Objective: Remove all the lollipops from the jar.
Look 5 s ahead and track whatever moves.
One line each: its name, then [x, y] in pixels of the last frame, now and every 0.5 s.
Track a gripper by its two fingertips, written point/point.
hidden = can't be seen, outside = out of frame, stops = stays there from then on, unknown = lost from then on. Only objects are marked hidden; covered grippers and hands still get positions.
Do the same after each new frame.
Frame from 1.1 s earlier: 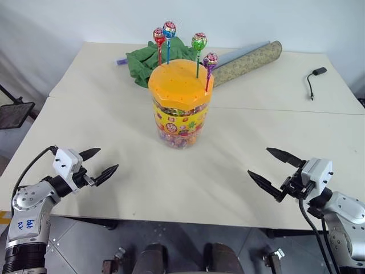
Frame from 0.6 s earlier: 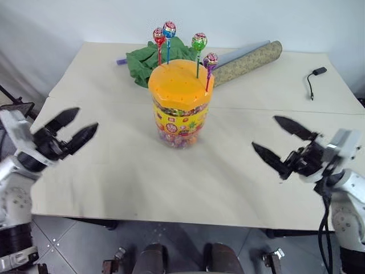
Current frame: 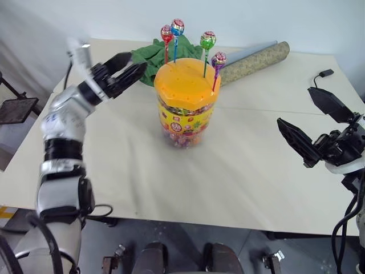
red lollipop: [167, 42] [159, 40] [141, 51] [100, 128] [103, 144] [107, 145] [101, 147] [99, 148] [102, 146] [101, 147] [98, 148]
blue lollipop: [177, 38] [169, 37] [170, 36] [172, 37] [175, 38] [181, 37] [157, 29] [116, 44] [75, 158] [79, 160] [85, 157]
purple lollipop: [217, 68] [213, 68] [214, 68] [214, 68] [216, 69] [222, 68] [213, 67] [210, 68] [215, 68] [213, 68] [209, 68]
green lollipop: [207, 51] [202, 50] [203, 50] [202, 49] [205, 50] [211, 50] [201, 49] [197, 50] [205, 51] [202, 51] [197, 50]
left gripper: [132, 53]/[147, 63] [157, 42]/[166, 49] [143, 54]/[145, 57] [100, 131]/[101, 133] [99, 119]/[102, 126] [130, 63]/[137, 76] [156, 35]/[162, 42] [118, 40]/[120, 42] [78, 160]/[80, 162] [76, 152]/[79, 157] [76, 112]/[83, 127]
right gripper: [308, 88]/[277, 119] [307, 92]/[275, 121] [297, 101]/[268, 131] [253, 133]/[238, 170] [276, 125]/[259, 161] [319, 103]/[291, 131] [310, 109]/[282, 135] [288, 115]/[265, 143] [243, 137]/[233, 172] [233, 126]/[226, 163] [223, 80]/[207, 100]

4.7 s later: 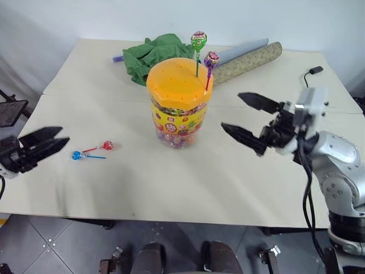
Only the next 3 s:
purple lollipop: [210, 68] [209, 68] [221, 53] [248, 99] [274, 145] [292, 175] [292, 174]
green lollipop: [198, 51] [197, 50] [197, 50] [196, 49] [195, 49] [204, 45] [227, 19]
left gripper: [63, 128]/[70, 138] [86, 102]/[92, 119] [93, 103]/[99, 122] [97, 107]/[104, 125] [101, 110]/[108, 128] [104, 115]/[112, 133] [109, 114]/[117, 133]
right gripper: [237, 94]/[221, 123] [213, 71]/[198, 85] [219, 62]/[216, 66] [227, 66]/[221, 73] [235, 70]/[227, 81] [214, 60]/[207, 72] [216, 29]/[212, 33]

